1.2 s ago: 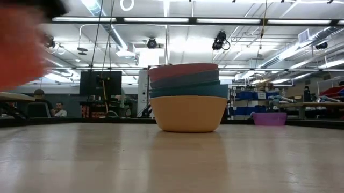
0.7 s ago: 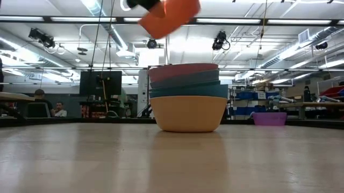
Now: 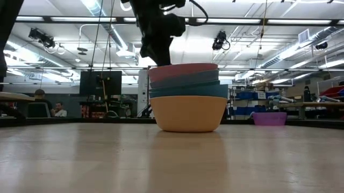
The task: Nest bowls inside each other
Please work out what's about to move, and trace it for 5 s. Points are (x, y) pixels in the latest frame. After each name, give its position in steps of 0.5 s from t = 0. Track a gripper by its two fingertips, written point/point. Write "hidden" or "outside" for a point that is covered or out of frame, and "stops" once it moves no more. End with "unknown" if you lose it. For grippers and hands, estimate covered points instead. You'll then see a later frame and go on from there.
small purple bowl: (269, 118) (269, 118) (269, 118) (269, 118) (269, 118) (264, 115) (232, 81) (201, 49) (199, 62) (207, 64) hidden
large light orange bowl: (189, 113) (189, 113) (189, 113) (189, 113) (189, 113) (189, 113) (189, 113) (189, 113) (193, 113) (200, 113) (200, 113)
large blue bowl: (189, 103) (189, 103) (189, 103) (189, 103) (189, 103) (189, 103) (189, 103) (189, 103) (193, 100) (200, 96) (200, 95)
teal green bowl: (186, 98) (186, 98) (186, 98) (186, 98) (186, 98) (186, 98) (186, 98) (188, 97) (195, 94) (203, 93) (204, 92)
gray-blue bowl: (185, 90) (185, 90) (185, 90) (185, 90) (185, 90) (185, 90) (185, 90) (188, 88) (196, 85) (204, 85) (205, 85)
dusty pink bowl: (184, 81) (184, 81) (184, 81) (184, 81) (184, 81) (184, 81) (184, 81) (187, 79) (196, 75) (205, 75) (207, 75)
robot's left gripper: (169, 72)/(170, 71) (179, 17)/(183, 12) outside outside outside outside outside outside outside outside outside
robot's right gripper: outside (258, 3)/(259, 8) (252, 76)/(256, 78) (252, 106)/(258, 106) (259, 112)/(264, 112) (258, 119)/(259, 119) (224, 79)/(224, 79) (201, 22)/(201, 22) (200, 73)/(200, 73) (194, 44)/(193, 51) (197, 8)/(195, 13)

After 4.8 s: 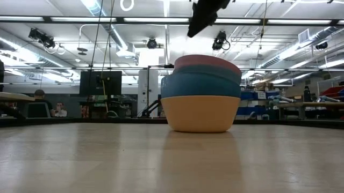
robot's left gripper: outside outside outside outside (97, 13)/(92, 1) (97, 47)/(91, 39) (96, 57)/(93, 52) stops
robot's right gripper: (190, 30)/(189, 36) outside outside (287, 16)/(284, 22) (271, 28)/(269, 34) (266, 56)/(265, 60) (264, 60)/(264, 64) stops

